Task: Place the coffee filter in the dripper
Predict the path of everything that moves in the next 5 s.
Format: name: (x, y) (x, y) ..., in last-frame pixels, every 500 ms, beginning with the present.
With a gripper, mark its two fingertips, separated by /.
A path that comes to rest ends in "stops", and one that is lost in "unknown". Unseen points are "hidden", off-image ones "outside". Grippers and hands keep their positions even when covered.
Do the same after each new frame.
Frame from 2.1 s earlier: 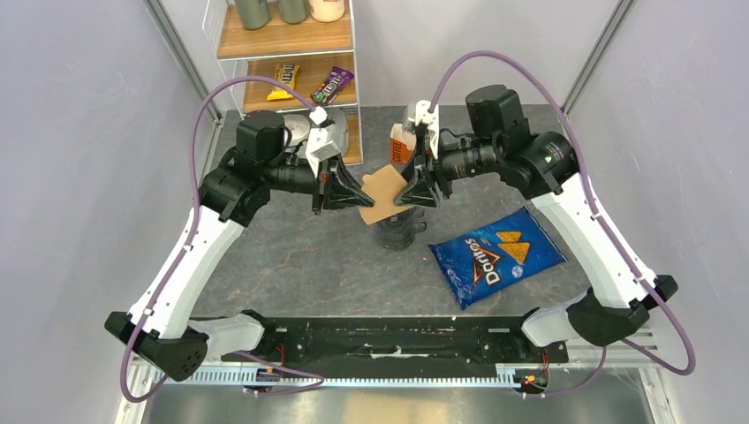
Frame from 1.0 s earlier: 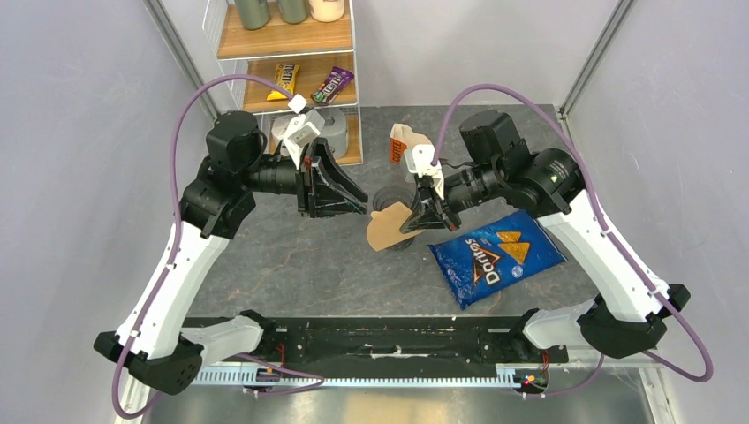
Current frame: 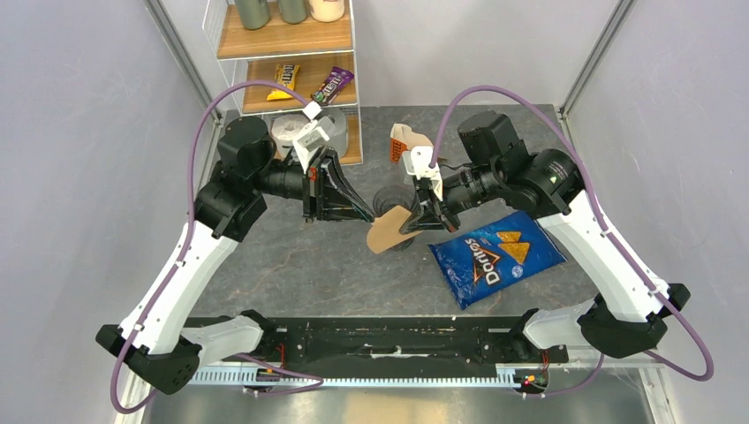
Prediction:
brown paper coffee filter: (392, 230) (392, 228) (390, 232) (390, 236) (389, 238) (388, 239) (387, 240) (387, 241) (386, 242) stops
robot's left gripper: (374, 215)/(374, 215) (374, 215)/(374, 215) (376, 214)/(376, 214) (368, 223)/(366, 227) (369, 224)/(367, 228) (373, 228)/(370, 233) stops
robot's right gripper: (400, 229)/(400, 229) (400, 229)/(400, 229) (396, 233)/(396, 233) (399, 236)/(399, 236) (398, 237)/(398, 237) (397, 238)/(397, 238) (397, 239)/(397, 239) stops

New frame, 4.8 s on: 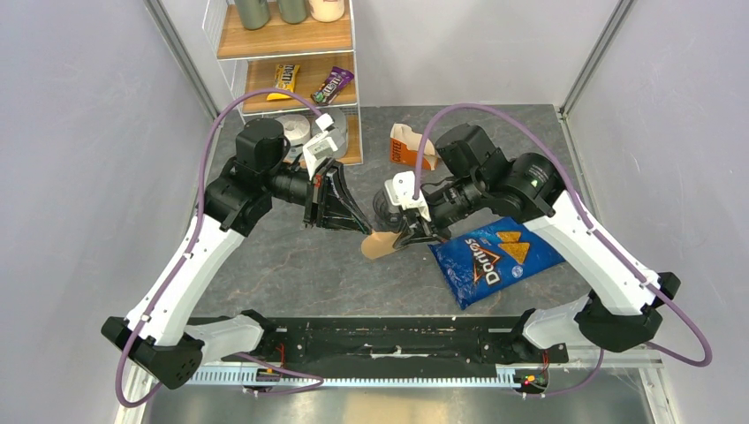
brown paper coffee filter: (382, 245) (383, 245) (385, 241) stops
robot's left gripper: (372, 229)/(372, 229) (373, 231)/(373, 231) (372, 233)/(372, 233) (375, 231)/(375, 231) (379, 226)/(379, 226) (379, 224)/(379, 224) (382, 223)/(382, 223) (372, 220)/(372, 220) (364, 209)/(363, 219) (369, 214)/(368, 222) (374, 219)/(372, 227)

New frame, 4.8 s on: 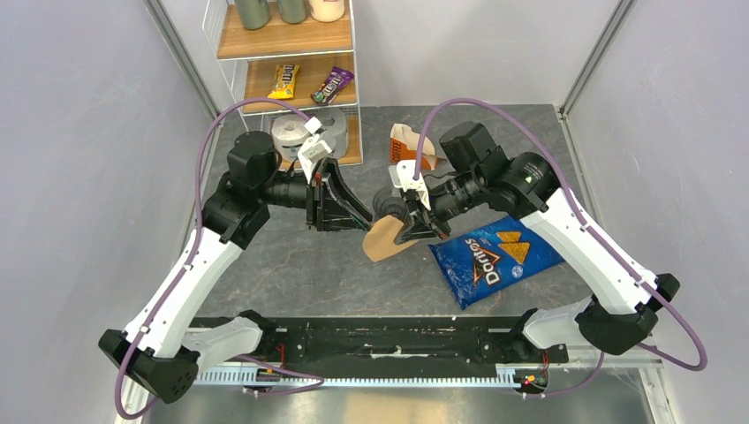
brown paper coffee filter: (387, 238) (389, 238) (390, 237) (388, 232) (389, 210) (393, 178) (396, 175) (389, 173) (393, 170) stops
robot's left gripper: (373, 217)/(371, 225) (374, 221)/(373, 229) (374, 226)/(373, 230) (374, 228)/(374, 228) (378, 194)/(378, 194) (390, 162)/(390, 162) (397, 158)/(397, 158) (397, 155)/(397, 155) (396, 155)/(396, 155) (397, 158)/(401, 160) (402, 161)/(404, 162)
robot's right gripper: (395, 239)/(395, 239) (393, 238)/(393, 238) (393, 239)/(393, 239) (393, 240)/(392, 238) (410, 191)/(425, 161) (398, 168)/(413, 152) (392, 164)/(402, 155) (397, 161)/(398, 160) (403, 160)/(403, 160) stops

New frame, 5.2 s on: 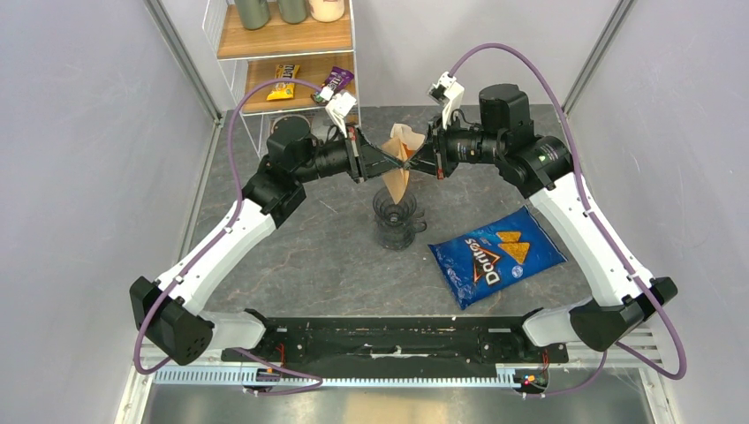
robot's left gripper: (403, 162)/(403, 162) (399, 164)/(399, 164) (396, 166)/(396, 166) (397, 165)/(397, 165) (398, 164)/(398, 164) (399, 164)/(399, 164) (402, 163)/(402, 163) (404, 160)/(404, 160) (401, 160)/(408, 164) (358, 152)/(364, 165) (378, 172)/(379, 177)

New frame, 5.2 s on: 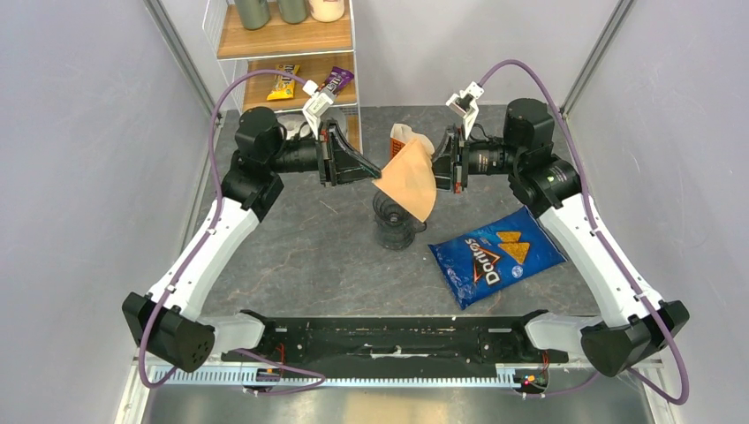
brown paper coffee filter: (408, 179) (409, 181) (411, 189) (413, 196) (415, 197) (415, 197) (415, 196) (413, 205) (413, 216) (415, 223) (417, 231)
robot's left gripper: (381, 171)/(381, 173) (386, 174)/(386, 174) (390, 179)/(390, 179) (391, 186)/(391, 186) (394, 187)/(394, 187) (393, 186)/(393, 186) (393, 188)/(393, 188) (392, 195)/(392, 195) (394, 204)/(394, 204) (397, 207)/(397, 207) (396, 214)/(396, 214)
robot's right gripper: (407, 181)/(407, 181) (407, 182)/(407, 182) (407, 191)/(412, 168) (412, 198)/(416, 162) (404, 193)/(408, 165) (397, 199)/(399, 170) (395, 201)/(400, 171) (405, 207)/(409, 166) (405, 218)/(404, 173) (407, 222)/(404, 192) (411, 231)/(407, 187)

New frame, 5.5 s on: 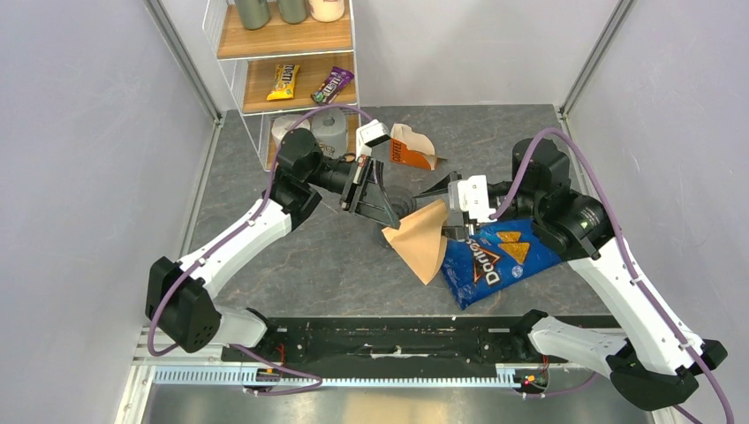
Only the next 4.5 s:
brown paper coffee filter: (419, 239) (419, 242) (419, 248) (420, 251) (420, 251) (421, 254) stops
robot's left gripper: (400, 224)/(400, 224) (400, 226)/(400, 226) (402, 226)/(400, 226) (401, 229)/(398, 229) (399, 231)/(399, 231) (400, 236)/(400, 236) (403, 238)/(403, 238) stops
robot's right gripper: (416, 227)/(413, 196) (417, 228)/(414, 207) (417, 224)/(416, 219) (418, 226)/(418, 222) (421, 236)/(416, 211) (424, 238)/(419, 211) (421, 233)/(419, 222) (422, 231)/(422, 231) (423, 232)/(423, 232) (426, 240)/(422, 214)

